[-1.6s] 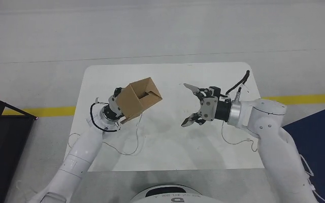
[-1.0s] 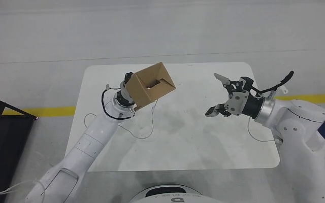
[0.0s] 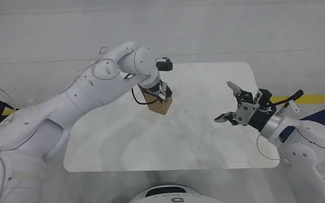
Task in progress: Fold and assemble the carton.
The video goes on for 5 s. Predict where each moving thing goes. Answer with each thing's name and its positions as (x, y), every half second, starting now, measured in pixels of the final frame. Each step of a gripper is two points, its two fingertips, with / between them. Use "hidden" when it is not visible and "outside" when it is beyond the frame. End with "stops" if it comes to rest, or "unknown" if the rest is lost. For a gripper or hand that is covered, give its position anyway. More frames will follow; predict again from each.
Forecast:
brown cardboard carton: (156, 99) (158, 109) (160, 120) (160, 120) (160, 120) (160, 120) (164, 120) (178, 117) (185, 114) stops
robot's left gripper: (168, 101)/(168, 101) (162, 99)/(186, 109) (128, 85)/(151, 70) (127, 118)/(136, 95) (145, 132)/(155, 108) (149, 127)/(157, 102) (150, 122)/(160, 98) (169, 113)/(186, 93) (157, 102)/(168, 79) (144, 104)/(150, 79) (144, 104)/(150, 79)
robot's right gripper: (229, 81)/(215, 116) (225, 84)/(211, 118) (202, 92)/(202, 123) (186, 96)/(194, 122) (166, 104)/(185, 116) (161, 111)/(178, 120) (164, 117)/(181, 123) (179, 117)/(196, 124) (187, 111)/(204, 119) (194, 100)/(219, 105) (185, 105)/(209, 102)

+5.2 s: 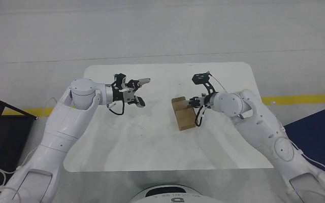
brown cardboard carton: (185, 114) (185, 114) (182, 101) (180, 98) (173, 96) (178, 100) (176, 104) (173, 107) (173, 107) (175, 108) (174, 110)
robot's left gripper: (144, 104)/(150, 79) (144, 104)/(150, 79) (144, 104)/(150, 79) (144, 104)/(150, 79) (144, 104)/(150, 79) (144, 104)/(150, 79) (146, 105)/(156, 83) (153, 106)/(169, 95) (162, 98)/(163, 97) (170, 96)/(170, 96) (166, 97)/(174, 101)
robot's right gripper: (181, 103)/(202, 99) (183, 105)/(190, 104) (186, 91)/(186, 91) (187, 88)/(187, 88) (180, 86)/(181, 85) (186, 90)/(186, 89) (181, 94)/(181, 94) (178, 97)/(178, 97) (178, 97)/(178, 97) (179, 100)/(205, 90) (186, 96)/(215, 87)

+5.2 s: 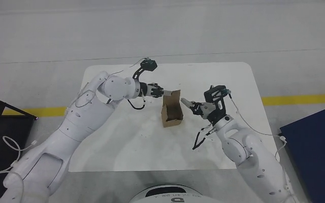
brown cardboard carton: (172, 110) (170, 110) (170, 110) (170, 110) (170, 110) (170, 110) (170, 110) (169, 110) (164, 110) (159, 110) (159, 110)
robot's left gripper: (156, 89)/(172, 94) (134, 83)/(153, 78) (124, 95)/(139, 83) (121, 100)/(135, 88) (121, 102)/(133, 88) (121, 102)/(133, 88) (121, 102)/(133, 88) (121, 102)/(133, 88) (121, 102)/(133, 88) (121, 102)/(133, 88) (126, 111)/(146, 104)
robot's right gripper: (180, 100)/(207, 87) (166, 125)/(181, 96) (165, 143)/(167, 111) (168, 138)/(168, 112) (166, 132)/(166, 115) (166, 128)/(167, 113) (165, 129)/(167, 114) (161, 131)/(167, 109) (160, 132)/(166, 111) (154, 126)/(164, 102) (161, 126)/(178, 95)

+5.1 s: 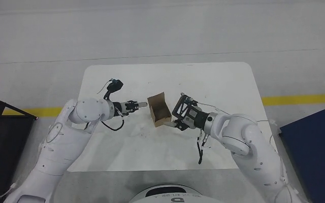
brown cardboard carton: (159, 110) (162, 107) (166, 104) (163, 101) (162, 100) (162, 100) (162, 100) (161, 101) (170, 102) (178, 109) (180, 115)
robot's left gripper: (127, 110)/(148, 104) (144, 102)/(167, 101) (155, 96)/(178, 95) (139, 92)/(161, 88) (128, 98)/(149, 93) (120, 104)/(142, 101) (120, 107)/(141, 104) (127, 108)/(148, 107) (127, 108)/(149, 107) (134, 109)/(153, 106) (135, 108)/(155, 106)
robot's right gripper: (164, 126)/(181, 96) (172, 127)/(191, 98) (174, 126)/(194, 98) (175, 115)/(197, 93) (175, 98)/(196, 90) (167, 98)/(189, 92) (171, 94)/(193, 92) (164, 100)/(181, 97) (167, 101)/(168, 101) (184, 110)/(188, 110) (171, 112)/(198, 112)

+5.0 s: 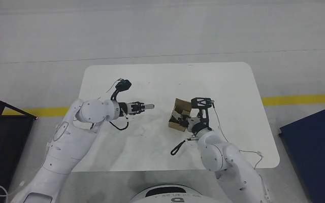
brown cardboard carton: (180, 115) (180, 115) (183, 116) (182, 115) (180, 113) (178, 111) (172, 109) (171, 109) (171, 109) (166, 113) (166, 114)
robot's left gripper: (135, 108)/(155, 106) (153, 111)/(169, 110) (168, 112)/(177, 112) (167, 110)/(178, 110) (166, 110)/(176, 110) (170, 112)/(171, 112) (165, 109)/(166, 109) (141, 106)/(162, 106) (137, 120)/(159, 127) (139, 119)/(162, 123) (137, 117)/(160, 120)
robot's right gripper: (171, 112)/(198, 112) (193, 108)/(206, 113) (186, 113)/(196, 116) (182, 109)/(192, 112) (181, 108)/(190, 112) (178, 110)/(187, 113) (181, 109)/(191, 109) (174, 114)/(188, 107) (166, 103)/(188, 88) (157, 114)/(172, 97) (154, 124)/(167, 108)

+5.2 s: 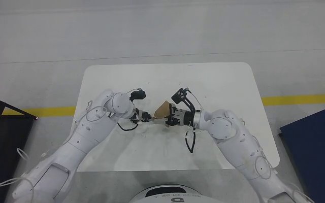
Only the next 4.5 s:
robot's left gripper: (135, 119)/(158, 121) (140, 121)/(160, 124) (142, 121)/(162, 124) (140, 121)/(160, 122) (140, 118)/(161, 119) (139, 116)/(160, 117) (136, 120)/(157, 121) (135, 114)/(155, 115) (137, 113)/(158, 115) (136, 111)/(158, 113)
robot's right gripper: (154, 122)/(168, 108) (153, 122)/(166, 109) (152, 122)/(164, 110) (149, 123)/(161, 111) (164, 102)/(184, 96) (164, 105)/(180, 104) (164, 104)/(177, 103) (165, 104)/(174, 104) (165, 105)/(174, 105) (163, 106)/(172, 105)

